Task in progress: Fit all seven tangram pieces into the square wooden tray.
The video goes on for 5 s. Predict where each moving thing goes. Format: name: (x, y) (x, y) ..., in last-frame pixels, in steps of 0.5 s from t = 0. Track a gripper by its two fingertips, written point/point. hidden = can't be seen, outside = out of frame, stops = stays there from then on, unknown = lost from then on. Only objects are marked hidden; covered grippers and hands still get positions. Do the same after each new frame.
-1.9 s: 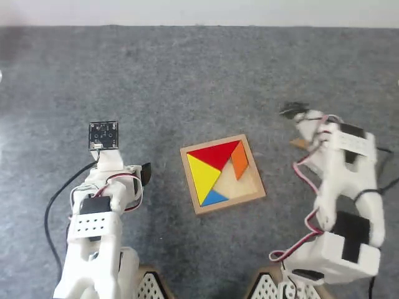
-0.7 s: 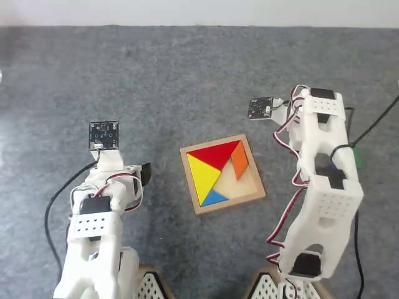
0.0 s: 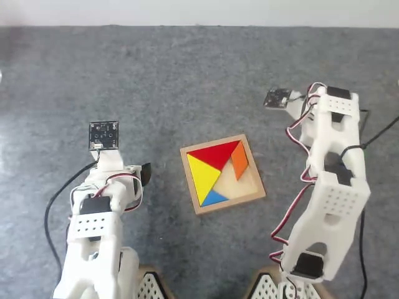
right gripper: (319, 156)/(326, 136) (319, 167)/(337, 145) (320, 164)/(334, 145) (321, 160)/(332, 145) (322, 158)/(331, 145) (324, 152)/(334, 141) (326, 153)/(338, 143) (326, 156)/(340, 148) (321, 160)/(336, 151) (302, 165)/(316, 156) (261, 174)/(271, 164)

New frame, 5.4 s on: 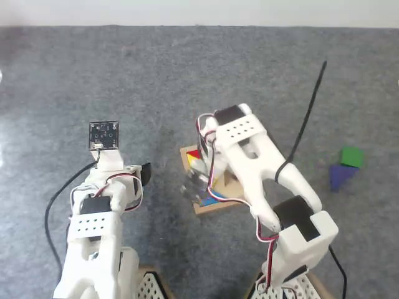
small tan triangle: (232, 176) (227, 186) (224, 188) (223, 187) (223, 186) (223, 186) hidden hidden (223, 188) hidden hidden
right gripper: (228, 181)/(235, 170) (231, 188)/(222, 176) (226, 185)/(220, 174) (224, 179)/(223, 165) (225, 175)/(233, 160) (228, 181)/(242, 169) (228, 190)/(240, 179) (232, 190)/(244, 179) (232, 183)/(243, 173) (226, 184)/(237, 174) (220, 188)/(230, 176)

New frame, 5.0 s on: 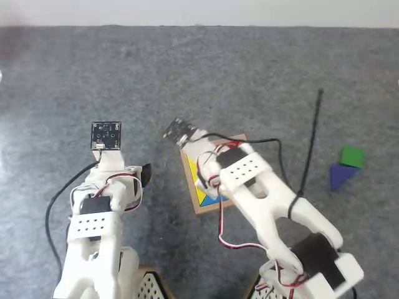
right gripper: (220, 188)/(230, 176) (223, 186)/(233, 175) (229, 195)/(239, 185) (225, 202)/(235, 192) (224, 202)/(233, 191) (223, 200)/(231, 190) (237, 195)/(246, 186) (273, 187)/(285, 180) (333, 178)/(349, 174) (343, 159)/(364, 158) (342, 155)/(364, 157)

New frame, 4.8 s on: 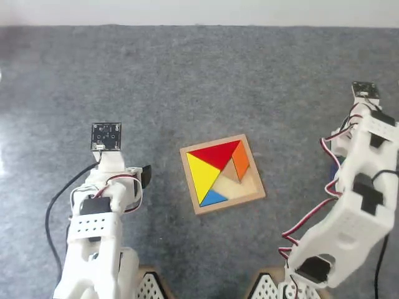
green square: hidden (352, 157) (327, 131) (244, 161) (230, 183) (229, 184) (229, 183) hidden hidden hidden hidden
square wooden tray: (223, 174) (223, 174) (223, 174) (223, 174) (223, 174) (223, 173) (224, 170) (228, 163) (229, 159) stops
large red triangle: (216, 154) (216, 154) (216, 154) (216, 154) (216, 154) hidden hidden (221, 140) stops
large yellow triangle: (203, 178) (203, 178) (203, 178) (203, 178) (203, 177) (203, 177) (204, 174) hidden hidden hidden (210, 164)
small blue triangle: (214, 198) (214, 198) (214, 198) (214, 198) (214, 198) (214, 197) (216, 194) (221, 187) hidden hidden (224, 183)
right gripper: (341, 156)/(365, 157) (343, 154)/(364, 158) (318, 128)/(339, 130) (235, 163)/(253, 153) (222, 188)/(237, 174) (222, 189)/(236, 175) (222, 188)/(236, 174) (220, 182)/(234, 168) (221, 180)/(235, 167) (226, 179)/(240, 166) (231, 176)/(246, 163)

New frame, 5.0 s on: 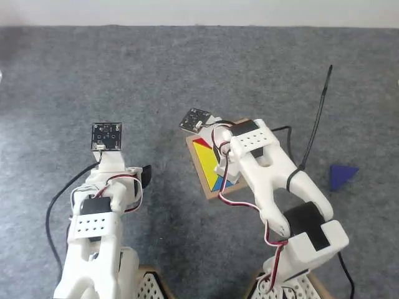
right gripper: (231, 176)/(246, 163) (227, 170)/(243, 157) (227, 171)/(242, 157) (228, 173)/(242, 159) (284, 154)/(302, 145) (325, 171)/(353, 171) (330, 163)/(353, 175) (322, 164)/(350, 180) (327, 166)/(348, 182) (324, 164)/(340, 172) (296, 151)/(308, 136)

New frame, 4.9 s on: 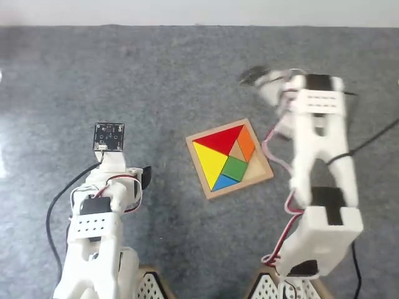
purple triangle: hidden hidden (249, 198) (249, 198) (249, 198) (249, 199) (249, 200) (249, 204) (248, 209) (248, 219) (249, 232)
right gripper: (299, 149)/(313, 135) (284, 157)/(288, 142) (268, 165)/(262, 149) (259, 184)/(252, 165) (256, 211)/(252, 186) (258, 218)/(251, 190) (260, 225)/(250, 193) (257, 227)/(248, 196) (252, 228)/(246, 199) (250, 232)/(245, 204) (250, 238)/(244, 210)

